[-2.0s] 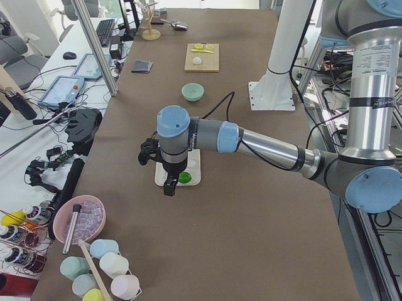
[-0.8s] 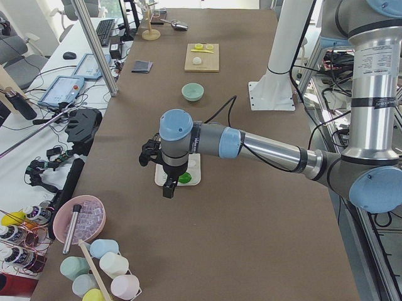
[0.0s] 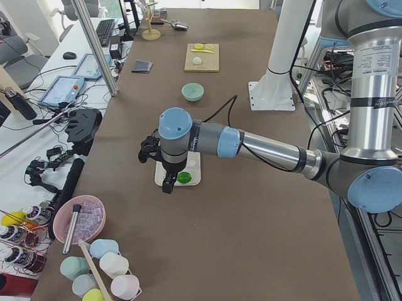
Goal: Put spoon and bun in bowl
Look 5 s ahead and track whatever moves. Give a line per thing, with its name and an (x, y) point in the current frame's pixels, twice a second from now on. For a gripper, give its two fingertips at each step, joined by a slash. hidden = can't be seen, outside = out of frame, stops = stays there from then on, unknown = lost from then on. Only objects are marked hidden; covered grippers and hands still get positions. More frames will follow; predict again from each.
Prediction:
white spoon: (185, 162) (185, 162) (185, 162) (185, 162) (185, 162) (185, 162) (185, 162) (185, 162) (184, 145) (184, 120) (184, 99)
robot's left gripper: (170, 190)/(178, 169) (171, 191)/(179, 170) (172, 193)/(179, 171) (170, 174)/(174, 154) (169, 166)/(174, 150) (168, 166)/(172, 152) (172, 167)/(175, 156) (174, 166)/(176, 159) (175, 160)/(176, 158) (171, 129)/(171, 127) (177, 98)/(178, 95)
robot's right gripper: (204, 1)/outside (205, 1)/outside (204, 2)/outside (202, 8)/(199, 4) (201, 24)/(199, 19) (204, 37)/(203, 33) (206, 41)/(204, 36) (206, 41)/(204, 36) (206, 41)/(204, 36) (204, 44)/(203, 40) (203, 53)/(202, 48)

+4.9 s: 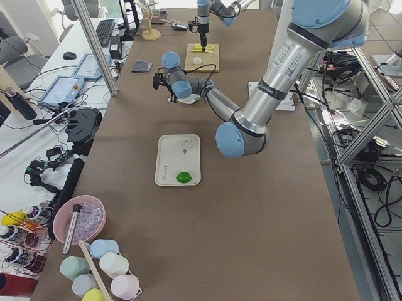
white spoon: (183, 100) (185, 92) (185, 86) (185, 86) (187, 89) stops
white round bun: (197, 61) (197, 61) (197, 61) (197, 61) (197, 61) (196, 63) (195, 71) (194, 79) (197, 89) (198, 93) (198, 93)
robot's left gripper: (176, 102)/(176, 99) (179, 88)/(179, 86) (178, 87)/(179, 85) (179, 87)/(179, 85) (178, 88)/(179, 82) (177, 89)/(179, 79) (173, 104)/(177, 93) (167, 128)/(174, 115) (167, 131)/(174, 118) (159, 139)/(167, 125) (150, 160)/(160, 144)
robot's right gripper: (204, 52)/(202, 46) (202, 56)/(201, 51) (203, 58)/(201, 52) (199, 62)/(198, 55) (197, 62)/(196, 57) (197, 60)/(196, 59) (194, 65)/(194, 64) (192, 81)/(192, 80) (190, 84)/(191, 80) (191, 56)/(192, 51) (189, 30)/(187, 24)

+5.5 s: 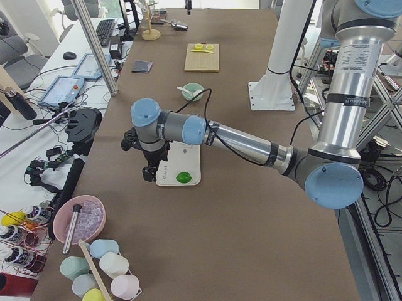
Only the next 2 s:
robot's left gripper: (154, 179)/(165, 161) (165, 197)/(176, 177) (168, 206)/(176, 185) stops

